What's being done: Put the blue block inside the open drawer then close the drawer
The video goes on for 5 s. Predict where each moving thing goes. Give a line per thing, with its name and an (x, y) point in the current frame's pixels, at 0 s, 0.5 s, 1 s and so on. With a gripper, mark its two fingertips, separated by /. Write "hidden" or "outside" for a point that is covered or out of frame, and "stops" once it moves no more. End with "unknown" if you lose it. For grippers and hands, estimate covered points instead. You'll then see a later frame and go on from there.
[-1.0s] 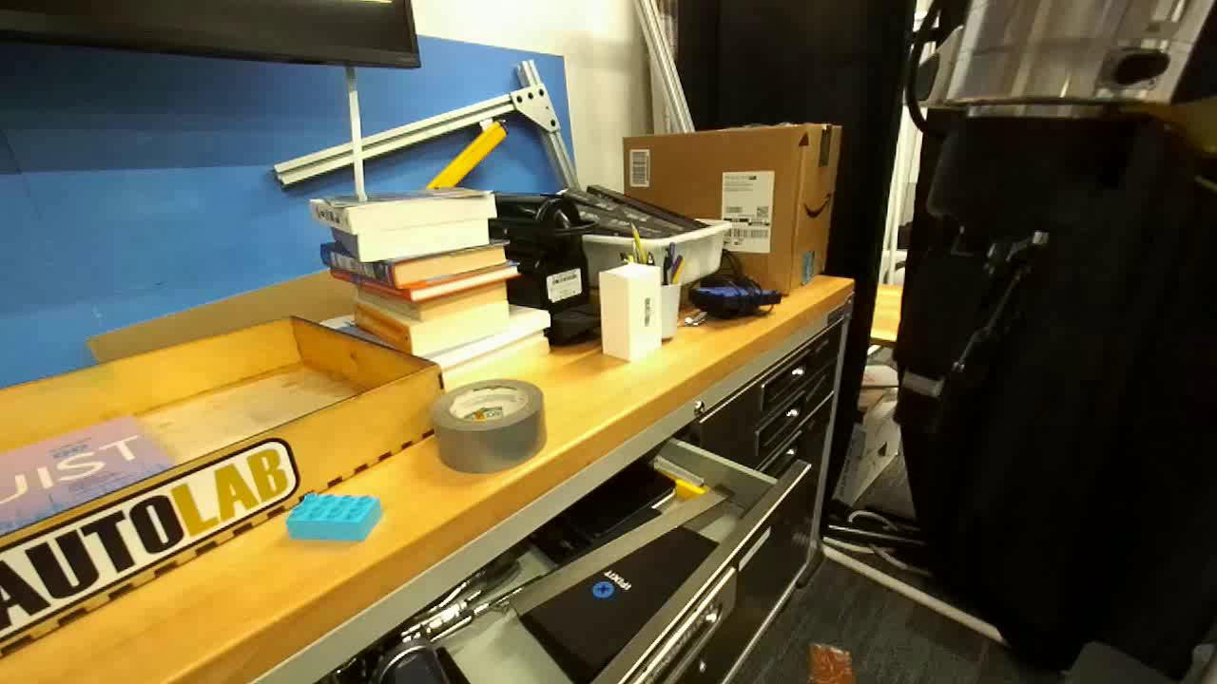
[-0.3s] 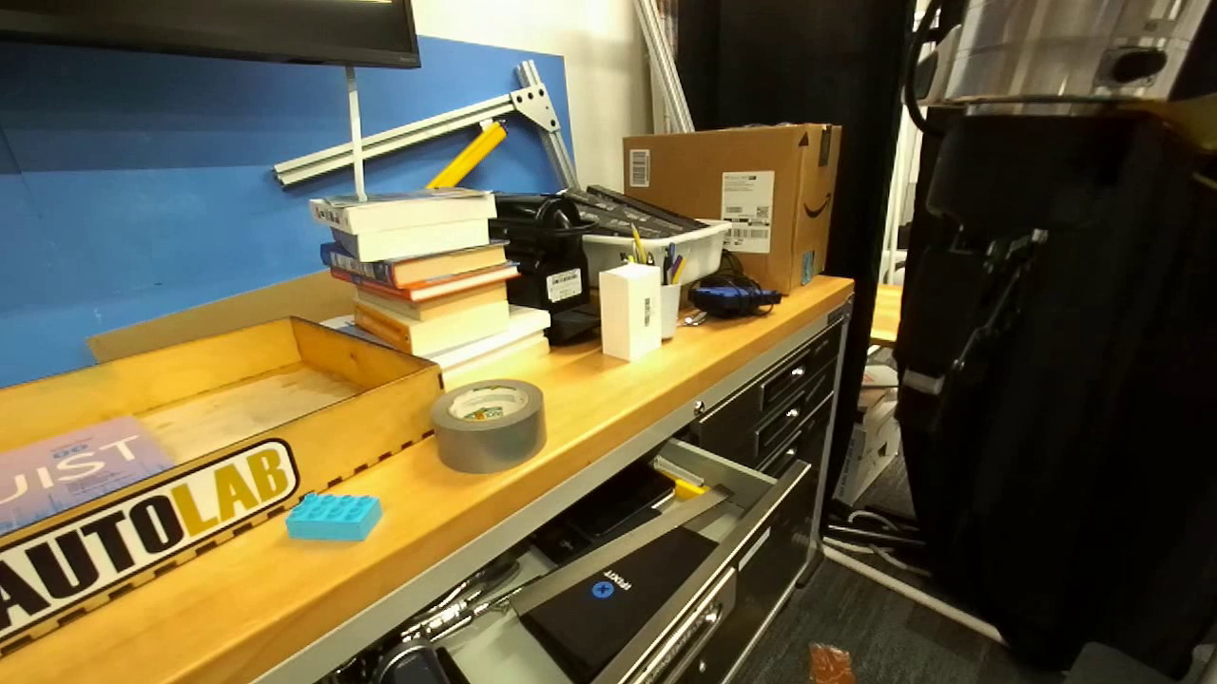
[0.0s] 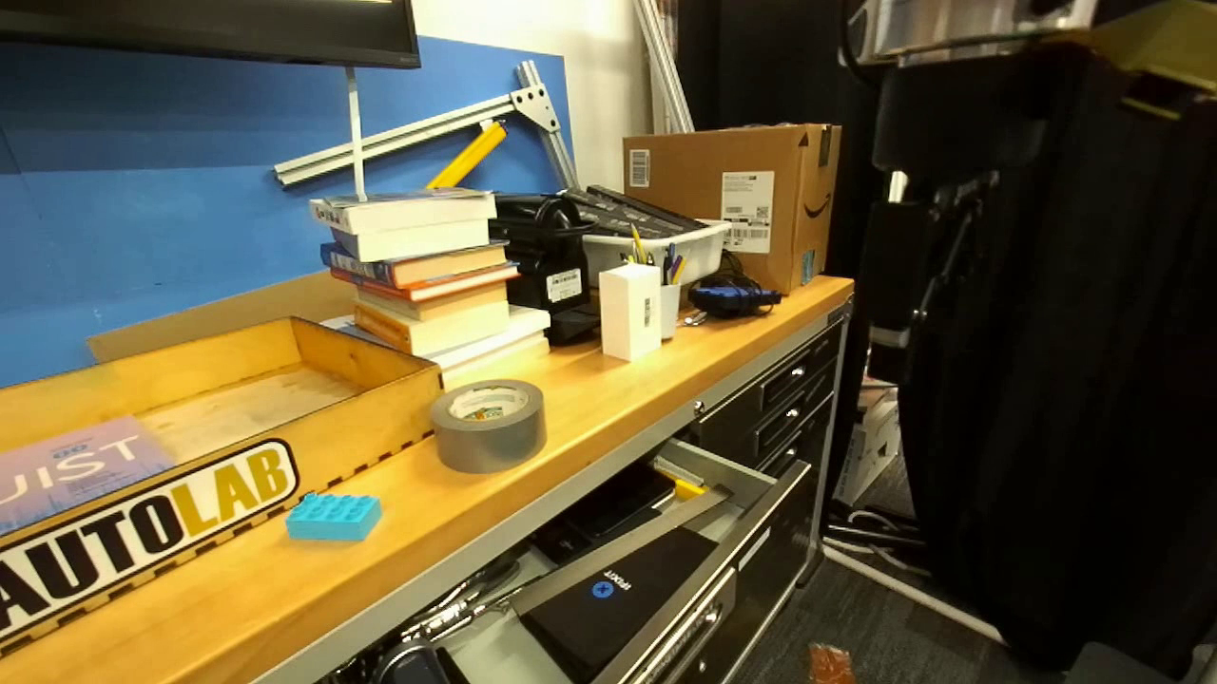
blue toy block: (335, 517) (335, 517) (335, 517) (335, 517) (335, 517) (342, 511) (363, 495) (432, 503) (556, 537) (668, 568) (618, 535)
gripper: (934, 328)/(891, 376) (754, 328)/(717, 384) (564, 401)/(512, 464) (462, 430)/(388, 496) (411, 455)/(322, 519) (406, 478)/(324, 541) (383, 492)/(348, 518) (439, 469)/(406, 491) (595, 481)/(567, 504) (693, 533)/(654, 565) (730, 491)/(659, 546)

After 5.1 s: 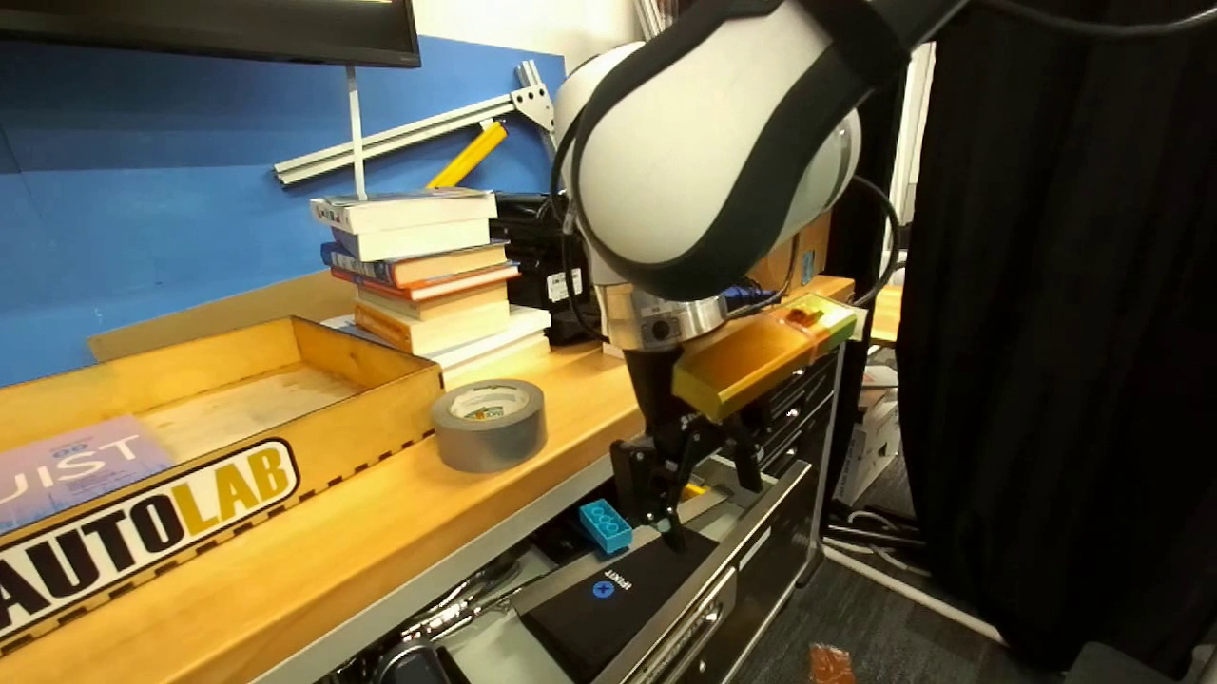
black metal tool drawer: (597, 585) (597, 585) (597, 585) (590, 584) (578, 582) (566, 580) (549, 578) (532, 577) (516, 576) (508, 574) (500, 572)
gripper: (749, 489)/(681, 545) (816, 540)/(756, 603) (815, 580)/(758, 644) (790, 561)/(723, 614) (773, 540)/(704, 588) (768, 524)/(702, 575) (768, 522)/(704, 574) (756, 527)/(688, 576) (706, 523)/(628, 550) (687, 540)/(610, 552) (674, 516)/(593, 542)

